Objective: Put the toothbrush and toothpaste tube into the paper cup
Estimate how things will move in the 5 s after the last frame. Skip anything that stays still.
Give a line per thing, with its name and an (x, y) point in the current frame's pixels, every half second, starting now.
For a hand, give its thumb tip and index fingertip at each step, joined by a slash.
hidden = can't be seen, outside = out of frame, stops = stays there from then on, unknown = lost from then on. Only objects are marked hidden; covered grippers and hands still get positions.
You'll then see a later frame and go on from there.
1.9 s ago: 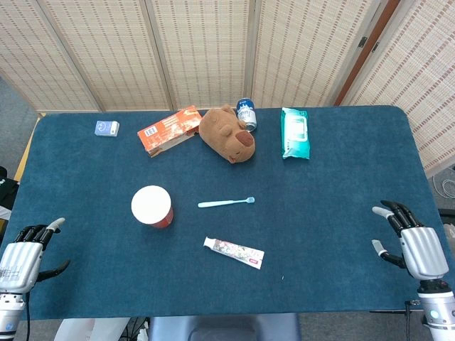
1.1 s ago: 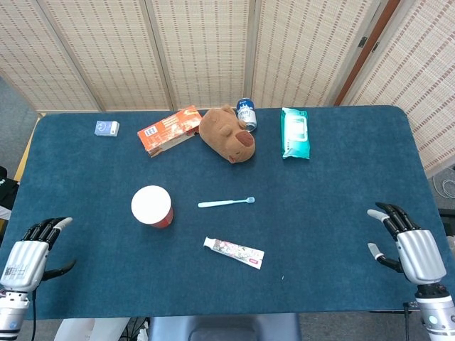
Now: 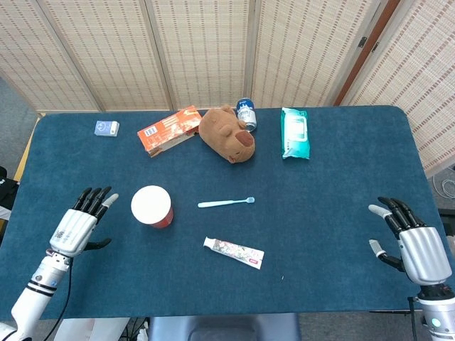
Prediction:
red and white paper cup: (152, 207) (152, 207) (152, 207) (152, 207) (153, 207) (156, 206) (159, 206) (159, 207) (163, 205) (168, 205) (170, 205)
left robot hand: (111, 239)/(118, 195) (119, 229)/(128, 187) (129, 232)/(137, 190) (133, 223)/(143, 182) (140, 221)/(150, 182) (151, 224)/(161, 184) (157, 226)/(166, 188) (149, 222)/(159, 185) (150, 218)/(161, 181) (160, 220)/(170, 183) (167, 224)/(177, 187)

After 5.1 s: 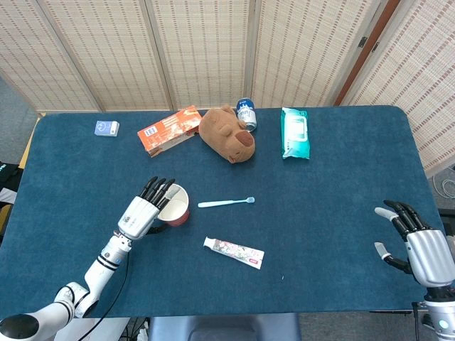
red and white paper cup: (170, 205) (169, 205) (175, 203) (182, 203) (185, 202) stops
left robot hand: (168, 224)/(178, 188) (152, 213)/(161, 177) (162, 215)/(172, 177) (174, 218)/(185, 180) (173, 219)/(183, 181) (161, 224)/(167, 182) (150, 235)/(147, 187) (154, 231)/(144, 187) (158, 228)/(146, 186) (166, 229)/(156, 189) (178, 234)/(169, 192)

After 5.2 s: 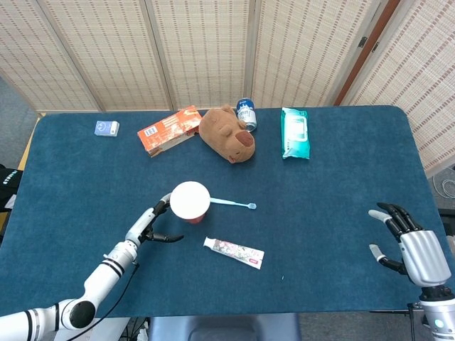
red and white paper cup: (190, 202) (197, 205) (206, 209) (212, 211) stops
left robot hand: (183, 237)/(175, 193) (189, 242)/(181, 200) (195, 251)/(189, 208) (188, 256)/(184, 211) (162, 254)/(158, 203) (115, 248)/(110, 195) (88, 247)/(82, 194) (78, 245)/(69, 191) (70, 244)/(60, 190) (66, 244)/(55, 190) (62, 245)/(51, 191)
right robot hand: (371, 245)/(369, 212) (371, 245)/(370, 212) (372, 245)/(370, 212) (370, 245)/(368, 212) (363, 242)/(360, 210) (339, 234)/(333, 202) (311, 219)/(304, 190) (286, 214)/(278, 190) (264, 212)/(257, 189) (256, 212)/(247, 186) (250, 211)/(241, 185)

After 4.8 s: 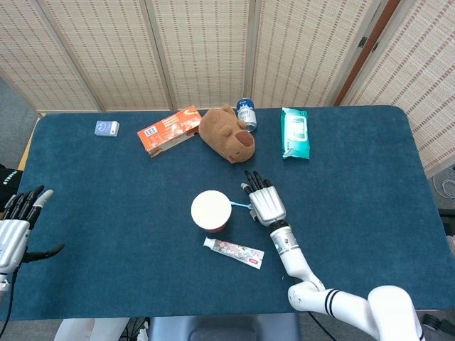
left robot hand: (64, 245)/(53, 190) (60, 246)/(48, 192) (60, 246)/(48, 193) (59, 246)/(48, 193) (57, 247)/(45, 193) (56, 247)/(42, 193) (55, 247)/(41, 193) stops
right robot hand: (252, 212)/(242, 185) (248, 210)/(239, 183) (246, 204)/(237, 178) (240, 210)/(235, 188) (232, 208)/(226, 192) (230, 206)/(223, 191) (231, 204)/(225, 189) (232, 203)/(227, 190) stops

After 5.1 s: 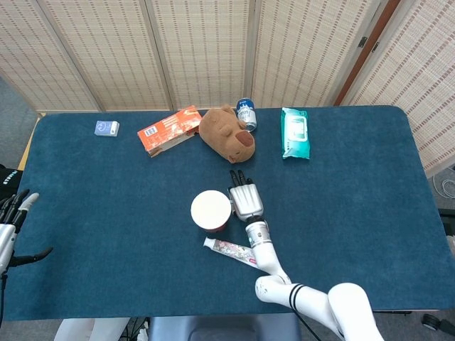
light blue toothbrush: hidden (234, 196) (241, 187) (255, 180) (263, 188) (266, 199) (252, 203) (238, 206) (227, 206) (220, 206) (220, 206)
left robot hand: (53, 248)/(38, 194) (55, 248)/(42, 195) (62, 248)/(51, 195) (74, 248)/(66, 196) (78, 249)/(72, 196) (79, 249)/(72, 197) (74, 250)/(66, 197) (69, 251)/(59, 198) (65, 252)/(55, 199) stops
right robot hand: (233, 202)/(230, 193) (236, 197)/(233, 187) (246, 190)/(243, 179) (260, 184)/(258, 173) (268, 190)/(265, 179) (271, 201)/(266, 189) (251, 206)/(247, 195) (233, 209)/(228, 198) (222, 209)/(217, 198) (216, 211)/(209, 197) (225, 218)/(215, 198)

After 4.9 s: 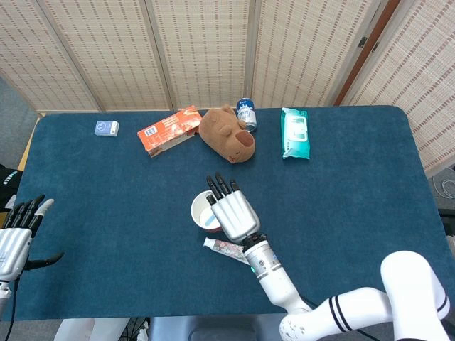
left robot hand: (64, 252)/(53, 200) (65, 252)/(55, 199) (63, 252)/(53, 199) (57, 252)/(46, 199) (55, 252)/(42, 199) (52, 253)/(38, 200) (50, 254)/(37, 201) (49, 254)/(35, 201) (48, 254)/(35, 202) stops
right robot hand: (216, 215)/(208, 197) (258, 233)/(247, 208) (292, 252)/(280, 226) (293, 259)/(282, 234) (284, 271)/(269, 248) (270, 275)/(251, 256) (260, 279)/(239, 264) (255, 275)/(235, 265) (250, 269)/(235, 264) (246, 268)/(233, 267) (246, 266)/(234, 267)

